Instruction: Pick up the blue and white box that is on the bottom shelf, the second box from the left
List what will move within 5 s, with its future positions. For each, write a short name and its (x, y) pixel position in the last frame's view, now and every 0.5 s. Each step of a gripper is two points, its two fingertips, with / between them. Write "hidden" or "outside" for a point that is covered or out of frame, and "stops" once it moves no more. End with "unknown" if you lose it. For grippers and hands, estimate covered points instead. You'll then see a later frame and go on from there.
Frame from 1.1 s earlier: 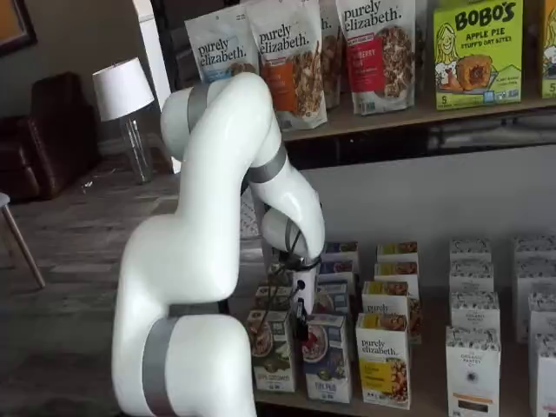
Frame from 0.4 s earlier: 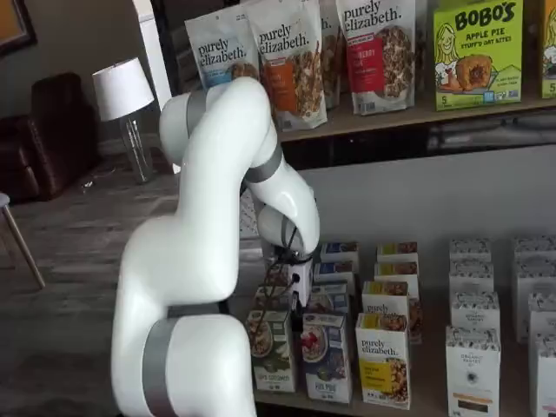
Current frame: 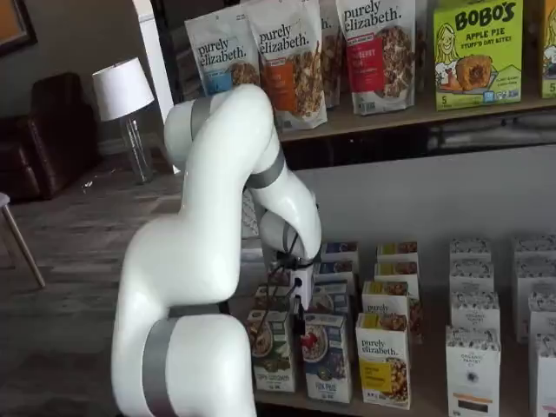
blue and white cereal box: (327, 358) (327, 358) (327, 358) (327, 358) (327, 358) (327, 358) (327, 358) (326, 358) (325, 359) (322, 360) (315, 366)
gripper: (300, 330)/(306, 304) (304, 331)/(310, 305) (308, 331)/(313, 305) (312, 332)/(317, 306) (314, 338)/(319, 313) (317, 343)/(322, 319) (318, 344)/(323, 320) (320, 342)/(323, 324) (320, 339)/(322, 326) (316, 341)/(319, 327) (307, 344)/(311, 330)

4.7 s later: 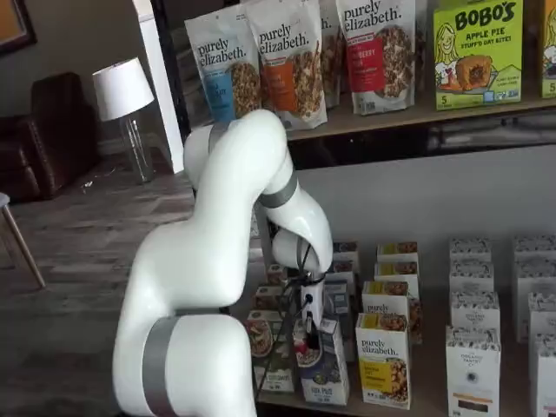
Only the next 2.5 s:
blue and white cereal box: (321, 361) (312, 368) (305, 373) (298, 373) (289, 363) (284, 354)
gripper: (314, 342)/(317, 329) (304, 348)/(308, 334) (298, 357)/(302, 343) (289, 354)/(294, 339) (280, 341)/(285, 326) (272, 328)/(278, 314)

